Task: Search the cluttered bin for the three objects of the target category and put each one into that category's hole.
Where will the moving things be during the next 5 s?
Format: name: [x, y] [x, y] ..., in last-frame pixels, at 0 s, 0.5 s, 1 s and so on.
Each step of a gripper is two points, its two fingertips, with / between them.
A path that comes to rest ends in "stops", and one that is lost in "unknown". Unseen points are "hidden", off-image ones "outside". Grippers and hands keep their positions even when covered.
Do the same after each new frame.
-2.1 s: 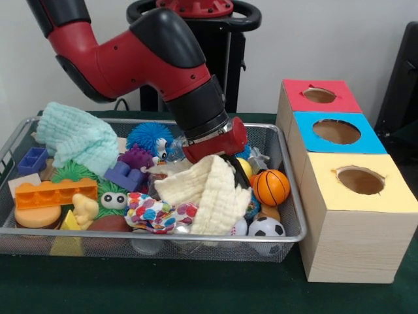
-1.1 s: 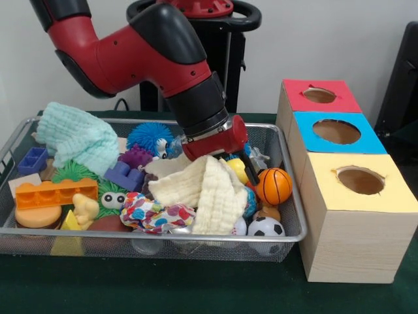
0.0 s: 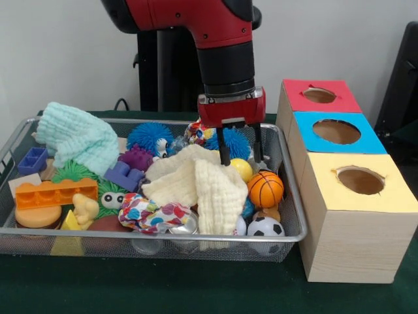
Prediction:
gripper: [253, 161]/[229, 164] [239, 159]/[215, 161] [232, 158]/[208, 159] [230, 156]/[206, 157] [231, 154]/[206, 154] [228, 154]/[204, 154] [235, 150]/[210, 150] [241, 143]/[217, 143] [236, 143]/[211, 142] [231, 143]/[207, 142] [225, 143]/[200, 142]

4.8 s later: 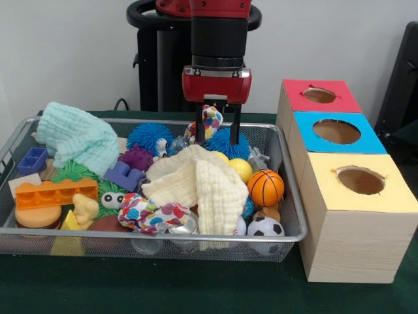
gripper: [226, 143]/[201, 142] [225, 143]/[200, 142] [216, 142]/[192, 140] [190, 132]/[167, 128] [167, 126]/[146, 121] [157, 126]/[136, 120] [147, 130]/[126, 124] [139, 126]/[117, 119] [133, 116]/[112, 108] [129, 114]/[108, 106] [124, 125]/[104, 117]

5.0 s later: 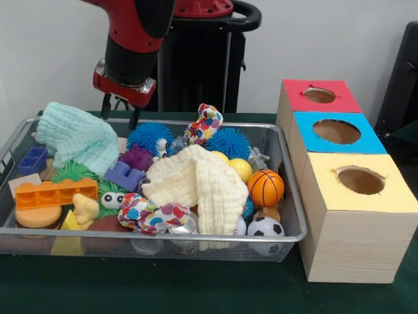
gripper: [124, 125]/[104, 117] [123, 133]/[104, 126] [114, 129]/[95, 122] [102, 123]/[82, 115] [87, 118]/[67, 108] [75, 113]/[55, 102] [65, 131]/[46, 121] [80, 149]/[61, 140] [93, 155]/[74, 148] [95, 157]/[77, 150] [97, 157]/[78, 150]

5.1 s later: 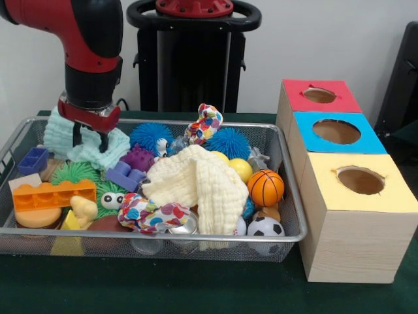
mint green cloth: [85, 140] [89, 144] [94, 144] [113, 141] [131, 139] [152, 142] [166, 144] [175, 141] [178, 137] [180, 136] [172, 138]
gripper: [96, 156]/[79, 150] [96, 154]/[96, 154] [97, 153]/[97, 153] [123, 143]/[123, 143] [160, 143]/[160, 143] [187, 149]/[187, 149] [202, 149]/[202, 149] [210, 146]/[210, 146] [215, 140]/[215, 140] [213, 127]/[213, 127] [194, 121]/[194, 121]

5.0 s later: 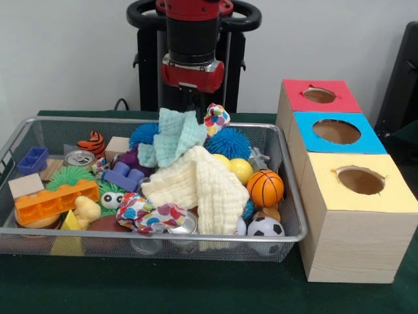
mint green cloth: [172, 138] [168, 142] [168, 142] [165, 141] [154, 139] [135, 144] [130, 146] [134, 148] [135, 148] [137, 148] [139, 149]
gripper: [190, 121]/[190, 121] [177, 121]/[177, 121] [164, 123]/[164, 123] [156, 124]/[156, 124] [133, 128]/[133, 128] [108, 134]/[108, 134] [106, 136]/[106, 136] [120, 142]/[100, 136] [122, 142]/[101, 137] [128, 144]/[107, 139] [137, 148]/[116, 144]

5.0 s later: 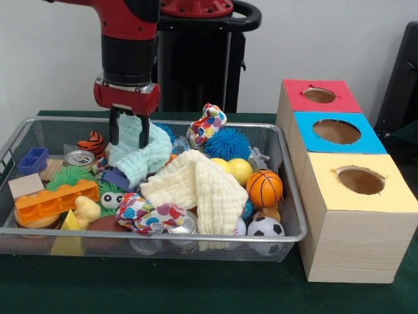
gripper: [137, 148]/[116, 144] [139, 151]/[118, 147] [145, 153]/[123, 150] [146, 153]/[124, 149] [155, 152]/[133, 148] [190, 150]/[166, 146] [203, 143]/[178, 140] [192, 139]/[168, 135] [188, 136]/[164, 131] [167, 136]/[144, 130] [155, 151]/[133, 147]

